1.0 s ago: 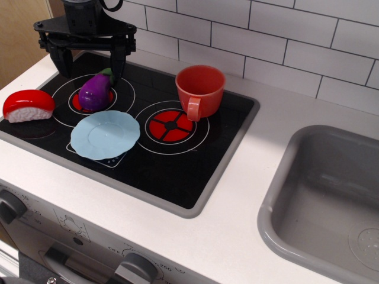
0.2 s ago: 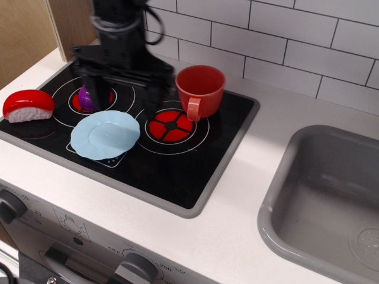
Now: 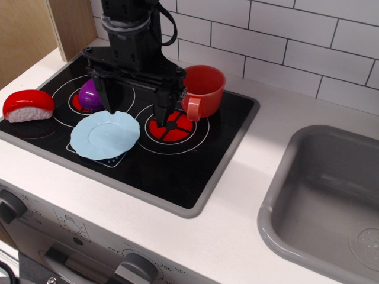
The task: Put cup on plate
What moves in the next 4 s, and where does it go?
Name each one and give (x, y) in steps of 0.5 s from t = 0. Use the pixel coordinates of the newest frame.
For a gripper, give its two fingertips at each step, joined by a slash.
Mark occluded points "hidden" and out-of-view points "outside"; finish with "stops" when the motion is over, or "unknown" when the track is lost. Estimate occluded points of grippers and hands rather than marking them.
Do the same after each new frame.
red cup: (200, 92) (200, 92) (199, 92) (198, 91) (196, 91) (145, 90) (109, 101) (97, 116) (100, 118)
black robot gripper: (112, 114)/(161, 126) (164, 120)/(217, 132) (171, 121)/(218, 128) (176, 121)/(207, 125) (180, 122)/(197, 123) (122, 120)/(139, 121) (81, 134)/(96, 135) (62, 142)/(84, 145) (52, 141)/(101, 147)

